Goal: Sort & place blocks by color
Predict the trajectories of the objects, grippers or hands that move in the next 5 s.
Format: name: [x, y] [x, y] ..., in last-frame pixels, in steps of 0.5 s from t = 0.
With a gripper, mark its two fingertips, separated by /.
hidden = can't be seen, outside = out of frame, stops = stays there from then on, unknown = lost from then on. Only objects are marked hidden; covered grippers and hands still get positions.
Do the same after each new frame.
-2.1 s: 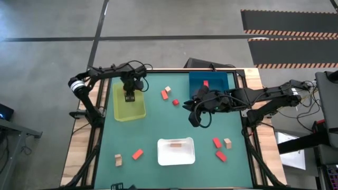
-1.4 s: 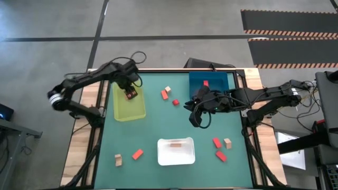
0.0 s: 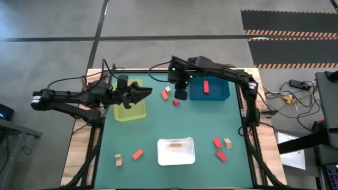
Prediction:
small red cylinder block: [175, 102] [175, 102] hidden hidden hidden hidden hidden [208, 80] [212, 81] [214, 82] [214, 84]
robot's left gripper: [152, 89]/[151, 91] [142, 84]/[140, 87] [133, 73]/[133, 77] [131, 66]/[132, 69] [131, 65]/[132, 67] stops
robot's right gripper: [175, 88]/[175, 87] [174, 95]/[174, 89] [175, 102]/[174, 96] [176, 102]/[175, 97] [175, 102]/[174, 98] [175, 98]/[175, 95] [180, 81]/[183, 79] [197, 76]/[201, 74] [210, 79]/[213, 79] [212, 80]/[215, 80] [211, 81]/[216, 80]

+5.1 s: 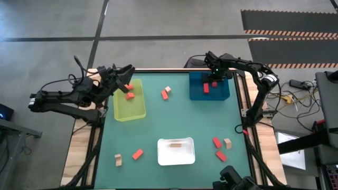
robot's left gripper: [132, 65]/[134, 67] [139, 73]/[141, 75] [154, 95]/[154, 98] [159, 111]/[159, 113] [161, 113]/[162, 115] [158, 121]/[159, 122] [147, 140]/[148, 140] [131, 153]/[131, 153] [125, 161]/[126, 161] [119, 162]/[120, 163] [116, 158]/[118, 158]
robot's right gripper: [211, 81]/[216, 80] [201, 65]/[206, 65] [194, 75]/[196, 74] [194, 93]/[195, 92] [195, 91]/[196, 90] stops

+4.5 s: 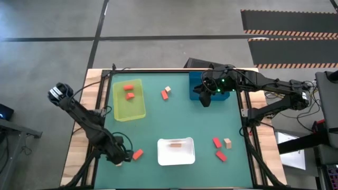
natural wood arch block: [118, 160] [118, 160] [118, 160] [118, 161] [124, 149] [134, 129] [142, 117] [150, 108] [157, 100] stops
robot's left gripper: [119, 162]/[120, 163] [116, 158]/[118, 158] [114, 158]/[122, 159] [116, 158]/[123, 159] [116, 159]/[121, 159] [133, 131]/[136, 133] [146, 101]/[147, 106] [155, 96]/[156, 101] [159, 95]/[160, 100] stops
robot's right gripper: [193, 90]/[194, 89] [193, 91]/[194, 89] [193, 91]/[194, 89] [193, 91]/[194, 89] [193, 91]/[194, 89] [185, 79]/[185, 77] [172, 94]/[171, 92] [162, 102]/[161, 95] [160, 105]/[159, 97] stops

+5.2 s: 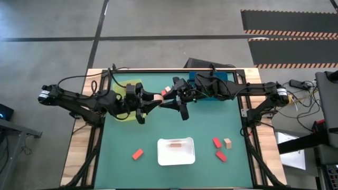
natural wood arch block: [158, 100] [161, 101] [169, 113] [180, 131] hidden hidden hidden hidden hidden [174, 155] [174, 155]
robot's left gripper: [161, 96]/[162, 100] [161, 96]/[162, 103] [152, 94]/[153, 103] [151, 93]/[152, 102] [151, 93]/[152, 102] [150, 92]/[151, 101] [144, 89]/[144, 97] [146, 90]/[147, 99] [146, 91]/[147, 100] [144, 118]/[146, 124] [131, 161]/[135, 167]
robot's right gripper: [160, 104]/[160, 99] [162, 105]/[161, 100] [174, 112]/[174, 109] [186, 136]/[187, 133] [185, 148]/[186, 143] [175, 150]/[176, 145] [177, 155]/[177, 150] [175, 155]/[175, 150] [175, 156]/[175, 149] [179, 134]/[180, 126] [180, 104]/[182, 97]

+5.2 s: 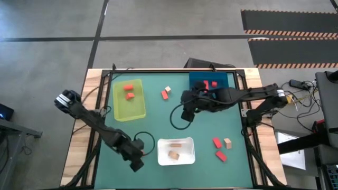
orange rectangular block: [137, 154] hidden hidden hidden hidden [133, 124] hidden hidden hidden hidden [132, 106]
robot's left gripper: [132, 160]/[137, 167] [134, 151]/[139, 158] [136, 150]/[141, 156] [137, 150]/[139, 154] [136, 148]/[137, 152] [135, 128]/[135, 132] [132, 104]/[132, 108] [132, 101]/[132, 105] [133, 104]/[133, 108] stops
robot's right gripper: [181, 102]/[184, 95] [187, 103]/[190, 96] [187, 103]/[190, 96] [186, 103]/[189, 96] [186, 103]/[190, 96] [186, 103]/[190, 96] [186, 102]/[190, 96] [186, 102]/[190, 96] [186, 101]/[190, 95] [185, 101]/[190, 96] [185, 112]/[189, 108]

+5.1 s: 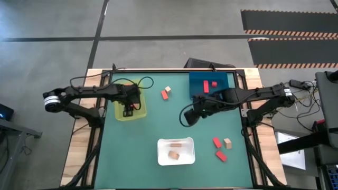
robot's left gripper: [133, 101]/[133, 107] [135, 91]/[138, 97] [137, 80]/[141, 84] [138, 76]/[142, 79] [143, 78]/[145, 81] [150, 83]/[150, 86] [157, 92]/[156, 96] [159, 91]/[159, 95] [159, 90]/[158, 94] [155, 88]/[154, 92] [149, 84]/[147, 88]
robot's right gripper: [187, 116]/[192, 113] [209, 127]/[216, 124] [220, 142]/[226, 139] [224, 143]/[230, 140] [228, 145]/[233, 143] [228, 145]/[232, 143] [231, 141]/[234, 139] [215, 132]/[218, 130] [195, 131]/[198, 129] [182, 141]/[184, 137] [183, 152]/[185, 149]

